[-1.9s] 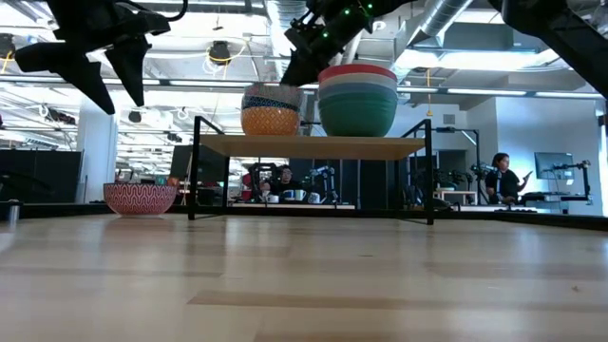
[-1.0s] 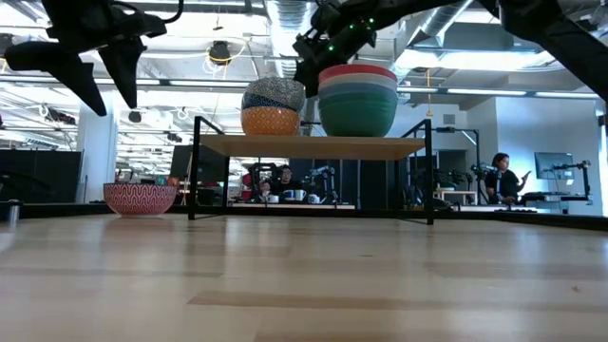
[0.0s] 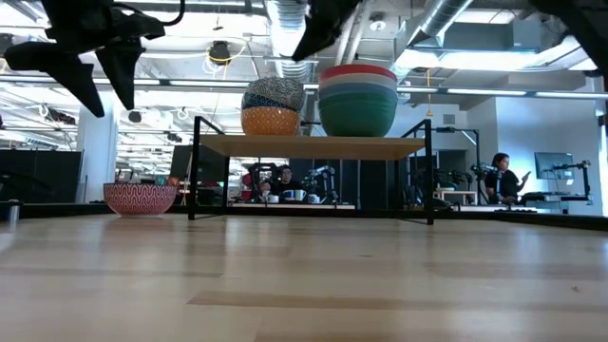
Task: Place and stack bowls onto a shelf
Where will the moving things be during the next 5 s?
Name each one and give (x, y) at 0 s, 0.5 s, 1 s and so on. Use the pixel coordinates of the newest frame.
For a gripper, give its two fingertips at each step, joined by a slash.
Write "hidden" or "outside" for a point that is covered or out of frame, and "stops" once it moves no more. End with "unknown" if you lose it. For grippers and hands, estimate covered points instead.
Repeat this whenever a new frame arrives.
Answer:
left gripper: (101, 117)/(130, 109) (130, 109)/(155, 99) (133, 101)/(155, 90) (133, 101)/(154, 91) (133, 101)/(154, 91) (147, 102)/(166, 91) (181, 101)/(197, 91) (215, 101)/(228, 90) (236, 102)/(247, 91) (238, 96)/(249, 85) (237, 85)/(248, 76)
right gripper: (293, 59)/(298, 61) (284, 15)/(288, 17) (287, 36)/(293, 41) (283, 53)/(288, 57) (280, 70)/(284, 72) (281, 76)/(285, 78) (289, 66)/(293, 68) (298, 55)/(302, 58) (299, 55)/(303, 58) (294, 71)/(299, 74) (296, 82)/(303, 86)

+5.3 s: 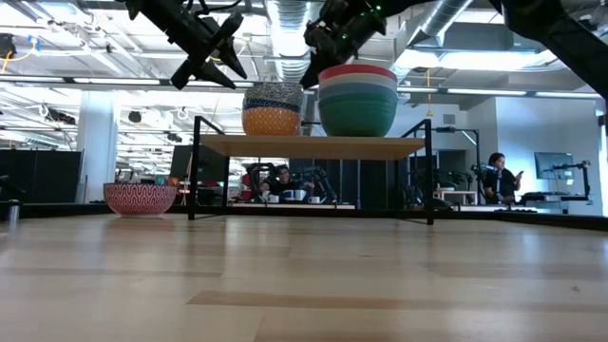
pink patterned bowl: (140, 199) (140, 199) (140, 199) (140, 199) (140, 199) (140, 199) (136, 198) (139, 141) (124, 116) (91, 138) (82, 146)
left gripper: (235, 88)/(246, 79) (217, 100)/(230, 94) (200, 112)/(215, 108) (139, 125)/(153, 125) (99, 157)/(118, 158) (96, 188)/(114, 189) (98, 194)/(106, 192) (100, 137)/(108, 134) (79, 104)/(88, 101) (54, 117)/(65, 114) (78, 125)/(88, 124)
right gripper: (300, 84)/(305, 88) (299, 72)/(303, 76) (298, 61)/(301, 64) (306, 34)/(311, 38) (306, 40)/(311, 44) (307, 41)/(311, 45) (306, 39)/(309, 43) (294, 21)/(300, 33) (295, 19)/(305, 34) (305, 44)/(317, 64) (276, 30)/(285, 37)

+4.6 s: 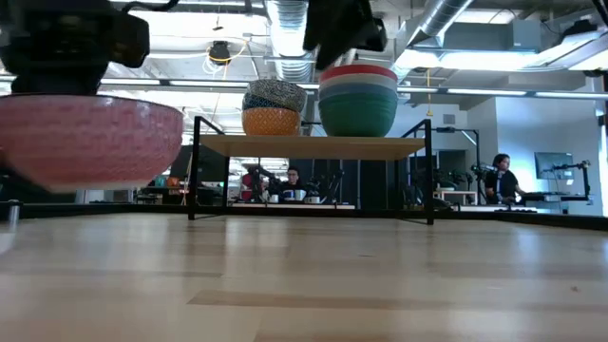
pink patterned bowl: (85, 143) (81, 147) (162, 120) (187, 101) (207, 70) (226, 52) (240, 20) (277, 53) (283, 64) (277, 74) (275, 79)
left gripper: (49, 120)/(61, 117) (85, 126)/(95, 125) (142, 110)/(149, 108) (156, 94)/(164, 91) (170, 86)/(188, 76) (168, 98)/(211, 71) (169, 15)/(203, 8) (147, 18)/(185, 6) (212, 49)/(224, 34) stops
right gripper: (307, 49)/(319, 69) (269, 26)/(276, 29) (241, 66)/(247, 59) (262, 76)/(239, 60) (267, 73)/(248, 48) (266, 68)/(260, 55) (257, 16)/(254, 8) (276, 54)/(275, 48) (280, 63)/(279, 58) (273, 79)/(273, 74) (273, 84)/(273, 79)

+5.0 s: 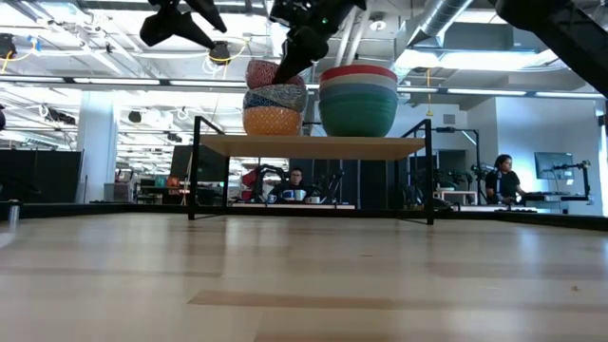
left gripper: (214, 48)/(226, 31) (216, 47)/(228, 31) (223, 51)/(235, 37) (233, 58)/(245, 47) (241, 64)/(253, 55) (231, 61)/(243, 52) (197, 59)/(210, 47) (187, 52)/(198, 39) (180, 45)/(190, 31) outside outside
right gripper: (273, 85)/(273, 79) (277, 77)/(279, 72) (281, 73)/(284, 71) (284, 72)/(288, 71) (288, 69)/(292, 70) (297, 55)/(301, 57) (292, 23)/(298, 27) (277, 40)/(283, 43) (260, 64)/(265, 67) (304, 43)/(310, 46) (358, 14)/(365, 17)

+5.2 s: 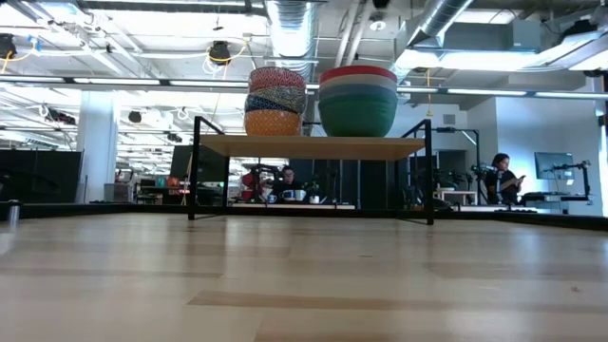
left gripper: outside outside outside (153, 28)/(259, 29) (119, 31)/(209, 29) (140, 83)/(167, 39) (133, 103)/(161, 61) (132, 116)/(160, 77) (126, 112)/(162, 71) (122, 114)/(158, 75) (122, 120)/(157, 84)
right gripper: (376, 5)/(383, 8) (424, 15)/(431, 13) (482, 10)/(489, 0) (495, 46)/(493, 0) (526, 55)/(519, 2) (528, 71)/(511, 10) (524, 83)/(508, 23) (520, 97)/(502, 38) (511, 109)/(493, 47) (508, 121)/(491, 59) (509, 126)/(490, 72)

